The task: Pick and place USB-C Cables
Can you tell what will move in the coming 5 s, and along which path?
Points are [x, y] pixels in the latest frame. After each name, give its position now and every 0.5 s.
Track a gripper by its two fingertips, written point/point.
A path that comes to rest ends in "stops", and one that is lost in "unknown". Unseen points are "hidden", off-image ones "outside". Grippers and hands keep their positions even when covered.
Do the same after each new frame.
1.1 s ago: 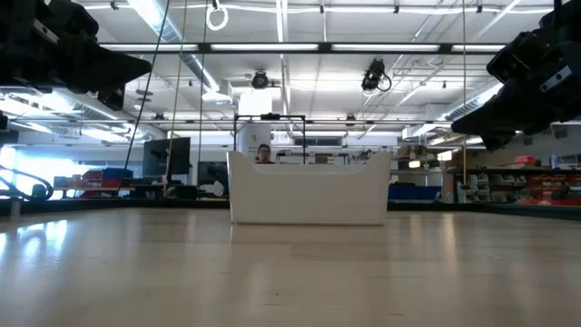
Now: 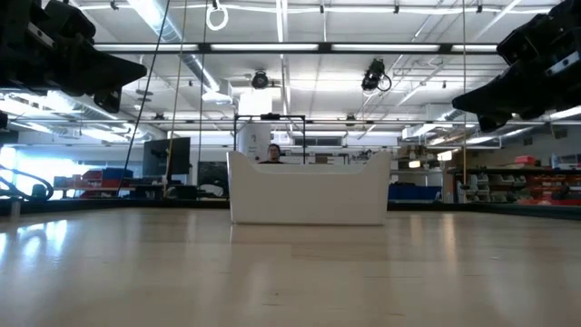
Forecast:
robot's left gripper: [144, 70]/[143, 70] [141, 68]/[141, 68] [139, 69]/[139, 69] [136, 57]/[135, 57] [143, 73]/[143, 72] stops
robot's right gripper: [452, 107]/[452, 107] [467, 80]/[466, 80] [491, 49]/[491, 49] [475, 69]/[475, 69] [473, 72]/[473, 72] stops

